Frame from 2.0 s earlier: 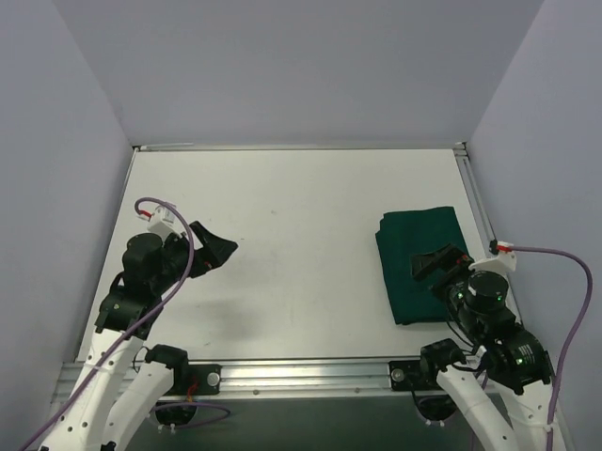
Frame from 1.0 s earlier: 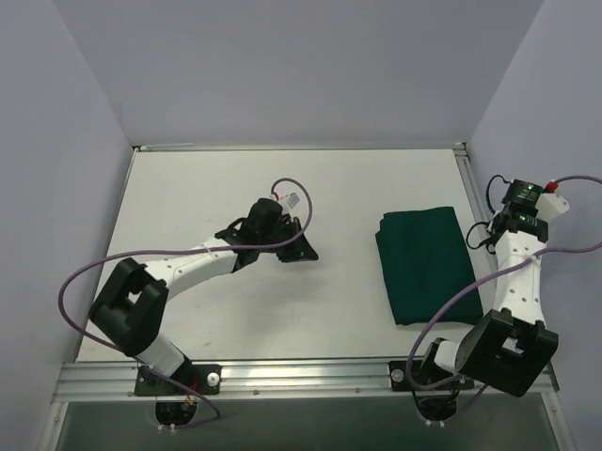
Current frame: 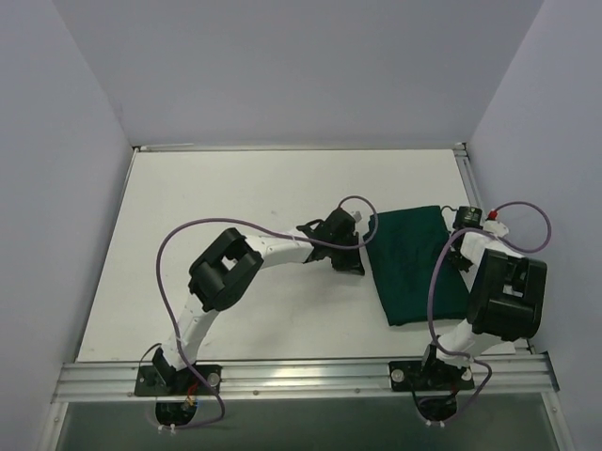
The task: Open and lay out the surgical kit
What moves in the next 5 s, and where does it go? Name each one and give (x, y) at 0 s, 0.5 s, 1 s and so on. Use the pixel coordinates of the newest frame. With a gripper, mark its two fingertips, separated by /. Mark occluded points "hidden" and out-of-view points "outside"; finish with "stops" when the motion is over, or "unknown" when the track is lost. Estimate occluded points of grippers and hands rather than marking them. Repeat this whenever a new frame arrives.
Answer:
dark green cloth-wrapped surgical kit: (418, 265) (366, 251) (319, 241) (312, 241) (312, 241) (310, 235) (306, 227) (296, 197) (294, 189) stops
left gripper: (365, 272)/(362, 275) (326, 248)/(323, 253) (279, 234)/(272, 240) (269, 232)/(252, 243) (281, 239)/(264, 249) (280, 241)/(266, 248) (278, 239)/(269, 245) (270, 203)/(259, 209) (268, 190)/(256, 199) (264, 189)/(250, 201) (260, 212)/(246, 224)
right gripper: (455, 263)/(458, 268) (395, 246)/(398, 251) (355, 234)/(361, 240) (357, 232)/(374, 240) (339, 242)/(358, 249) (333, 238)/(349, 244) (327, 232)/(340, 238) (317, 203)/(330, 208) (314, 195)/(328, 201) (318, 196)/(336, 201) (335, 202)/(353, 205)

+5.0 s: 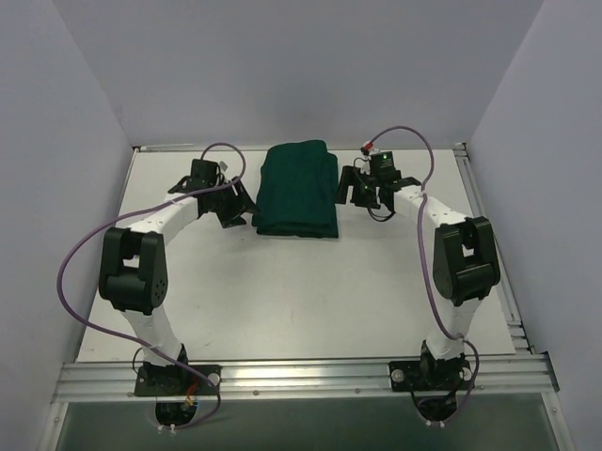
dark green cloth-wrapped surgical kit: (298, 191) (298, 191) (298, 191) (296, 190) (262, 191) (224, 196) stops
left gripper: (260, 212)/(245, 224) (262, 213)/(251, 224) (262, 219)/(258, 222) (247, 196)/(245, 198) (151, 188)/(148, 193) (133, 212)/(121, 225) (174, 197)/(143, 222) (208, 206)/(183, 224) (214, 224)/(180, 243) (215, 235)/(182, 254) (215, 242)/(186, 260)
right gripper: (335, 202)/(353, 205) (335, 209)/(353, 210) (334, 210)/(353, 213) (334, 210)/(353, 213) (331, 204)/(349, 207) (301, 206)/(321, 209) (282, 197)/(307, 198) (304, 218)/(323, 218) (299, 216)/(318, 214) (287, 220)/(305, 218) (272, 226)/(290, 227)

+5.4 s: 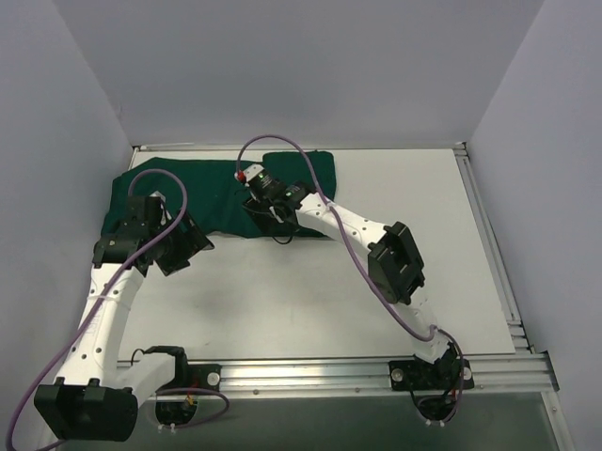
dark green cloth-wrapped surgical kit: (224, 196) (224, 196) (224, 196) (224, 196) (224, 196) (224, 196) (232, 196) (237, 196) stops
right gripper: (261, 231)/(278, 233) (260, 233)/(276, 236) (258, 234)/(271, 236) (261, 231)/(270, 233) (262, 229)/(269, 231) (271, 225)/(276, 227) (330, 193)/(334, 195) (402, 200)/(406, 204) (363, 208)/(377, 214) (332, 216)/(349, 221) (334, 208)/(343, 211)

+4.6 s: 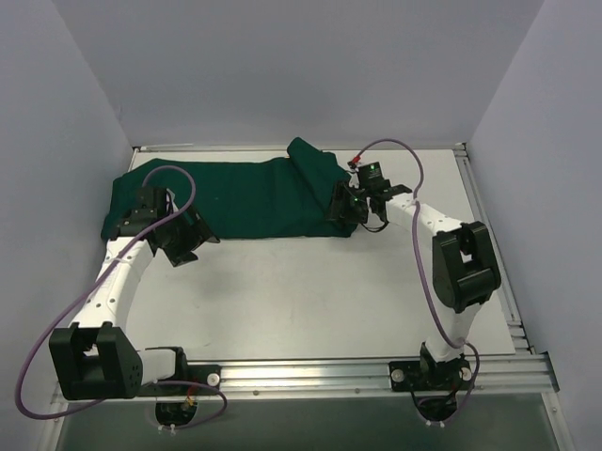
dark green cloth-wrapped surgical kit: (238, 196) (238, 196) (260, 195) (280, 196) (284, 196) stops
left gripper: (220, 241)/(198, 259) (220, 242)/(198, 260) (220, 243)/(198, 261) (223, 247)/(199, 265) (222, 248)/(197, 264) (229, 251)/(204, 265) (226, 250)/(201, 262) (224, 245)/(198, 257) stops
right gripper: (328, 219)/(345, 223) (336, 206)/(343, 209) (406, 180)/(410, 185) (431, 205)/(443, 221) (427, 188)/(442, 204) (405, 189)/(417, 199) (402, 189)/(411, 196) (428, 182)/(432, 188) (456, 168)/(462, 176) (425, 153)/(439, 165) (412, 177)/(422, 185)

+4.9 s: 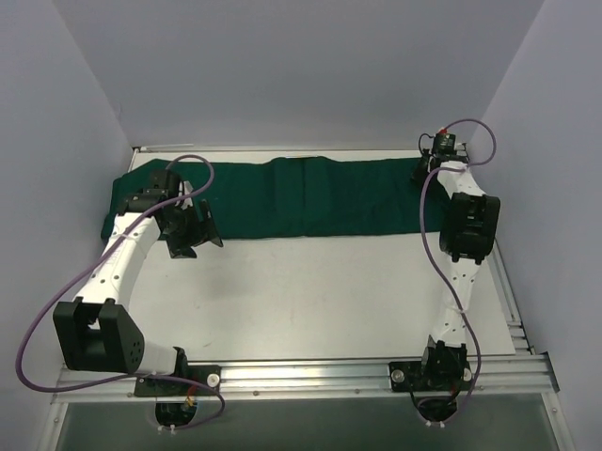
left gripper: (223, 246)/(197, 257) (225, 244)/(198, 256) (226, 244)/(200, 255) (227, 243)/(202, 255) (228, 242)/(202, 255) (227, 242)/(201, 255) (227, 239)/(201, 252) (217, 227)/(194, 246) (214, 216)/(191, 237) (214, 218)/(192, 239) (220, 221)/(199, 240)
right gripper: (411, 178)/(421, 185) (415, 177)/(422, 184) (409, 167)/(419, 179) (409, 164)/(419, 176) (409, 171)/(417, 179) (412, 170)/(417, 175) (411, 165)/(416, 170) (425, 156)/(428, 159) (441, 154)/(443, 158) (456, 150)/(458, 153) (446, 146)/(449, 149)

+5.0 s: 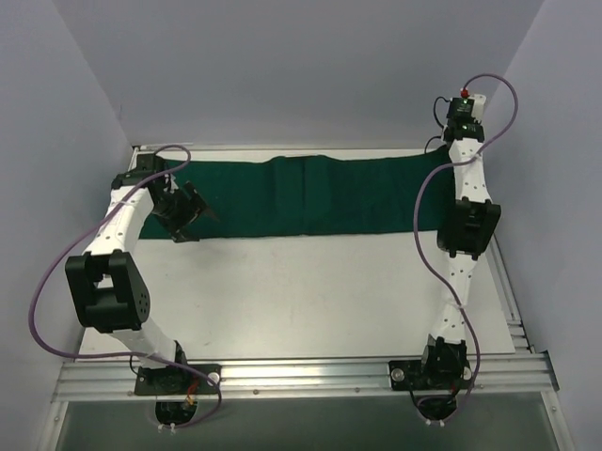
dark green cloth-wrapped surgical kit: (293, 196) (295, 196) (299, 196) (295, 196) (300, 199) (307, 203) stops
left gripper: (220, 221)/(199, 241) (223, 226)/(204, 246) (229, 227)/(209, 246) (230, 222)/(210, 242) (220, 211)/(202, 236) (227, 219)/(208, 244) (230, 226)/(206, 244) (230, 232)/(206, 249) (234, 239)/(210, 256) stops
right gripper: (445, 146)/(449, 148) (448, 148)/(451, 151) (442, 149)/(445, 152) (434, 163)/(437, 167) (432, 233)/(435, 237) (431, 228)/(445, 235) (342, 177)/(364, 177) (329, 173)/(347, 174) (319, 170)/(334, 172) (322, 170)/(331, 171) (325, 167)/(329, 169)

